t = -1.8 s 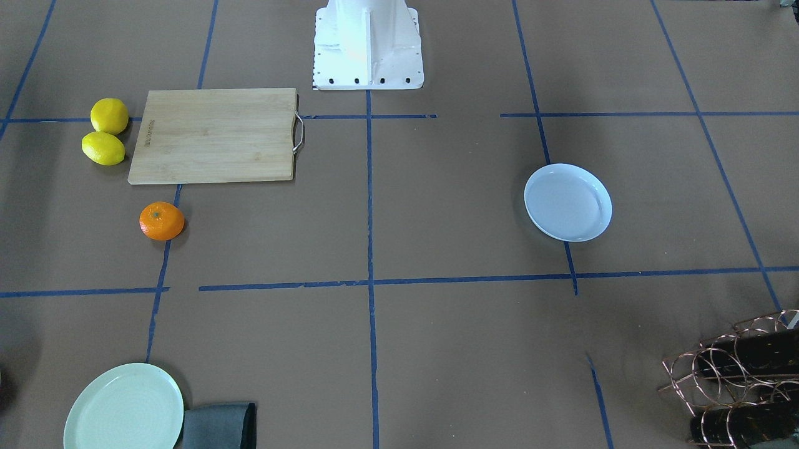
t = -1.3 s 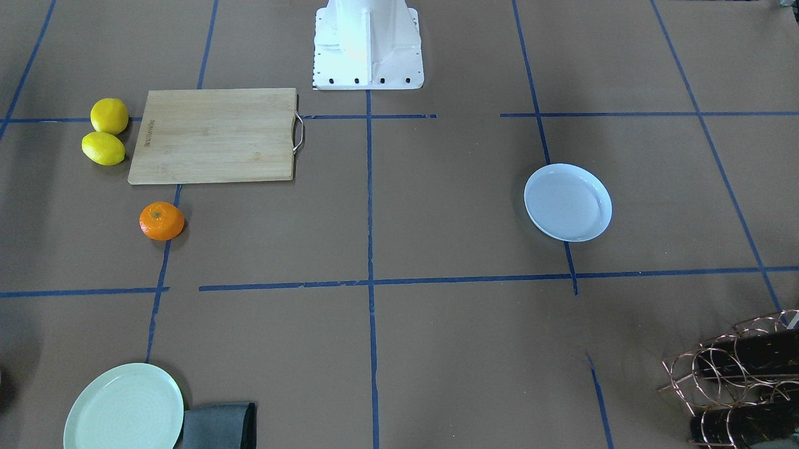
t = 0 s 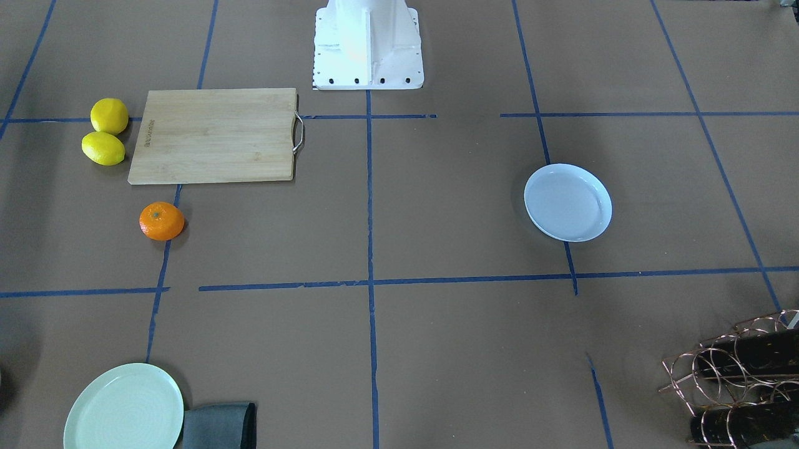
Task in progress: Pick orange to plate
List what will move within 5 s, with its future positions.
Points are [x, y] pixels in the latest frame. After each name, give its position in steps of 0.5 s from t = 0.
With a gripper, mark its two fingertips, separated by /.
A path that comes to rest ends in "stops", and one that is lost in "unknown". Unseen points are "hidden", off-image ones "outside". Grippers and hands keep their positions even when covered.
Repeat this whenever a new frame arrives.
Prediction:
pale blue plate: [567, 202] [567, 202] [567, 202] [568, 202] [567, 202] [540, 197] [481, 210] [421, 223] [370, 233] stops
robot's left gripper: outside/[791, 172] [690, 204]/[646, 189] [642, 200]/[605, 195] [620, 207]/[596, 206] [604, 209]/[603, 209] [587, 203]/[586, 202] [521, 223]/[520, 222] [427, 236]/[426, 236] [412, 232]/[410, 232] [451, 225]/[414, 219] [590, 223]/[540, 207]

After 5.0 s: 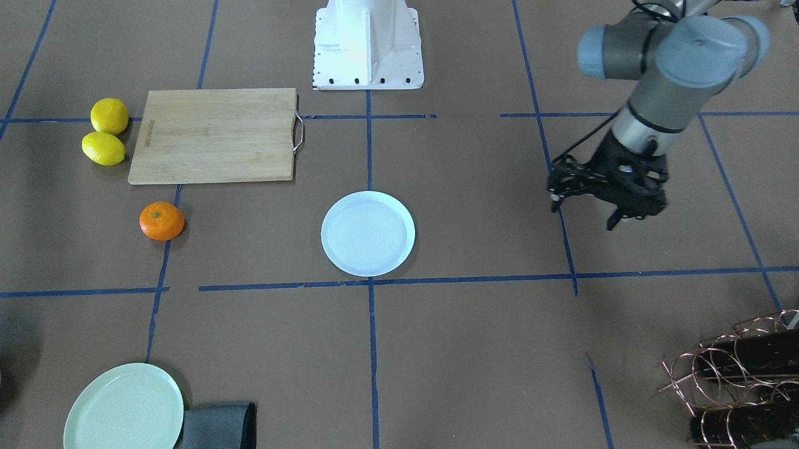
orange: [161, 221] [161, 221] [161, 221] [161, 221] [161, 221] [161, 221] [161, 221] [161, 221] [186, 220] [239, 218] [304, 218]
robot's left gripper: [602, 225]/[551, 208] outside/[743, 188] outside outside stops
robot's right gripper: outside outside outside [43, 205]/outside [89, 224]/[31, 242] [163, 228]/[113, 241] [178, 226]/[130, 237] [182, 223]/[135, 234] [186, 222]/[141, 232] [215, 223]/[177, 233] [322, 219]/[283, 224]

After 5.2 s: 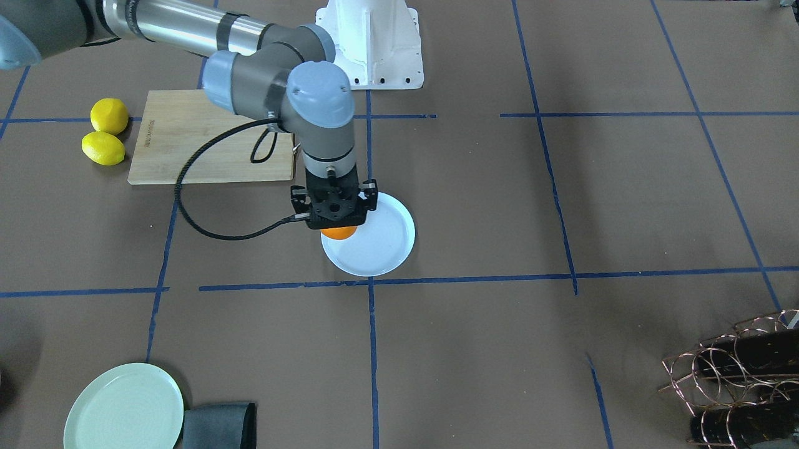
orange: [338, 221] [349, 225] [361, 230] stops
robot's right gripper: [355, 223]/[318, 227] [387, 231]/[351, 232] [383, 236]/[348, 237] [390, 234]/[346, 233] [378, 237]/[329, 238] [282, 234]/[227, 242] [87, 220]/[22, 240] outside outside outside outside

